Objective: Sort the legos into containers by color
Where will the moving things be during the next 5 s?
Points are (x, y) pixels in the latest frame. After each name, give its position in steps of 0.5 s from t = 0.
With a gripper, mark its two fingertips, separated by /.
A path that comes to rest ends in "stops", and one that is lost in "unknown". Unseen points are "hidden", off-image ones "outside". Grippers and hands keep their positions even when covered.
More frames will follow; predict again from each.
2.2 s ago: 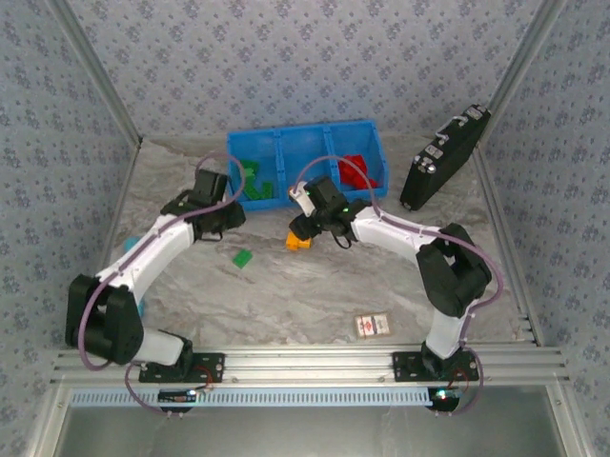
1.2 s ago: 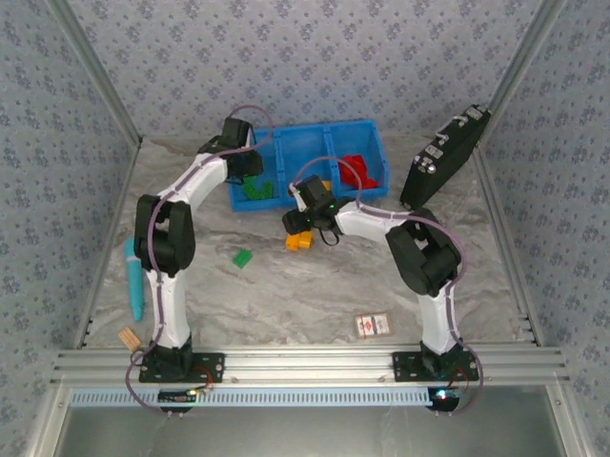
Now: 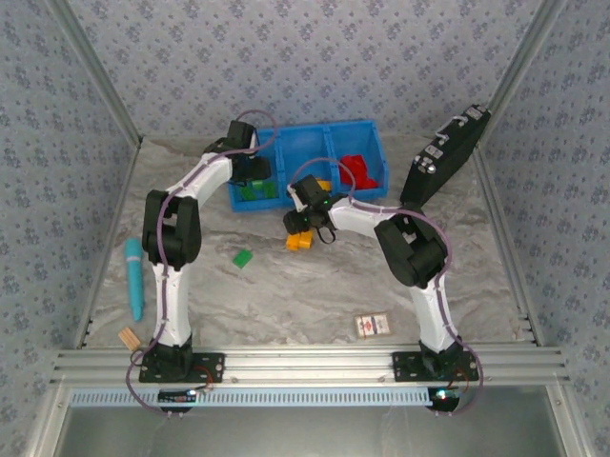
orange lego brick: (295, 235) (297, 235) (297, 234) hidden hidden hidden hidden hidden (295, 173) stops
robot's left gripper: (248, 175)/(264, 173) (243, 182)/(263, 179) (225, 211)/(248, 208) (214, 244)/(237, 242) (216, 250)/(239, 248) (221, 261)/(244, 259) (228, 267)/(249, 266) (233, 258)/(250, 257) (236, 258)/(246, 258) (245, 215)/(255, 215) (252, 165)/(261, 165)
robot's right gripper: (291, 224)/(305, 218) (294, 225)/(305, 220) (294, 226)/(303, 222) (294, 224)/(303, 219) (297, 212)/(306, 206) (306, 169)/(315, 164) (298, 163)/(308, 158) (299, 163)/(312, 157) (304, 168)/(317, 162) (321, 191)/(335, 185) (320, 227)/(335, 222)

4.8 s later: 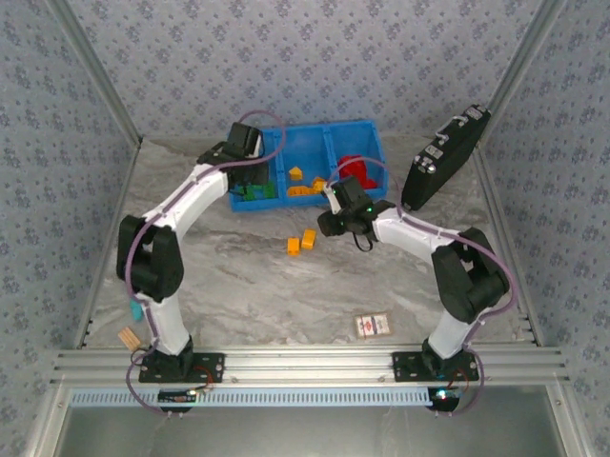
orange lego brick: (309, 239) (309, 239) (307, 241) (308, 241) (311, 242) (314, 243) (318, 243) (315, 221) (313, 199) (310, 177) (305, 181)
robot's left gripper: (251, 173)/(261, 173) (252, 169)/(261, 169) (250, 174)/(263, 174) (249, 169)/(265, 170) (236, 151)/(254, 153) (223, 202)/(241, 205) (222, 227)/(239, 230) (223, 236)/(241, 239) (225, 253)/(243, 256) (227, 257)/(246, 262) (216, 248)/(236, 255)
robot's right gripper: (325, 222)/(338, 217) (312, 230)/(332, 225) (305, 236)/(326, 236) (301, 230)/(321, 232) (306, 233)/(322, 234) (310, 234)/(320, 234) (313, 233)/(321, 232) (314, 200)/(323, 198) (311, 165)/(319, 164) (304, 167)/(313, 165) (301, 170)/(317, 168)

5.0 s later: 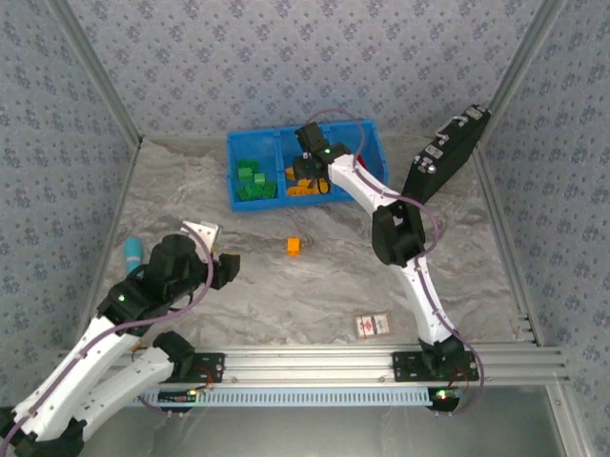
robot's left gripper: (216, 249)/(237, 255) (202, 242)/(225, 250) (195, 223)/(220, 235) (218, 207)/(244, 226) (223, 199)/(252, 218) (216, 185)/(247, 198) (201, 172)/(234, 178) (186, 171)/(218, 173) (190, 170)/(221, 171) (193, 171)/(224, 173) (201, 173)/(231, 175)
robot's right gripper: (301, 170)/(317, 168) (289, 185)/(308, 180) (284, 239)/(304, 234) (283, 242)/(304, 239) (289, 242)/(308, 240) (291, 247)/(302, 246) (293, 247)/(302, 247) (308, 240)/(318, 238) (300, 172)/(310, 172) (297, 151)/(307, 151) (302, 155)/(311, 156)

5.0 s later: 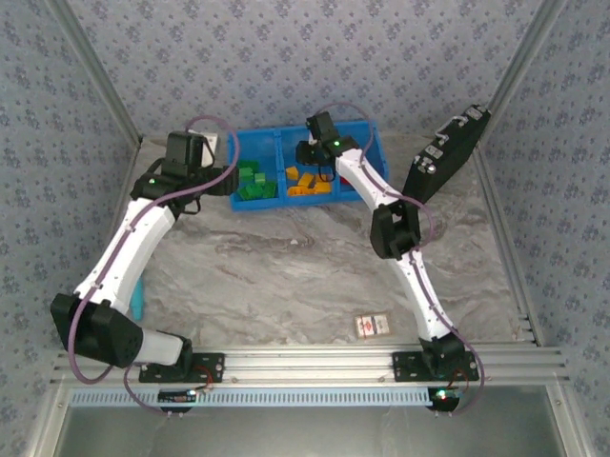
orange lego brick: hidden (303, 166) (295, 153) stops
robot's left gripper: (201, 173)/(231, 175) (203, 173)/(232, 175) (200, 171)/(230, 173) (196, 166)/(229, 169) (189, 170)/(227, 179) (164, 222)/(199, 218) (161, 228)/(194, 222) (174, 219)/(206, 216) stops
robot's right gripper: (302, 155)/(311, 156) (299, 155)/(312, 156) (298, 156)/(313, 155) (318, 143)/(341, 137) (387, 183)/(427, 174) (409, 228)/(450, 222) (406, 236)/(447, 229) (405, 228)/(446, 223) (413, 223)/(448, 222) (402, 222)/(434, 220) (404, 216)/(436, 216)

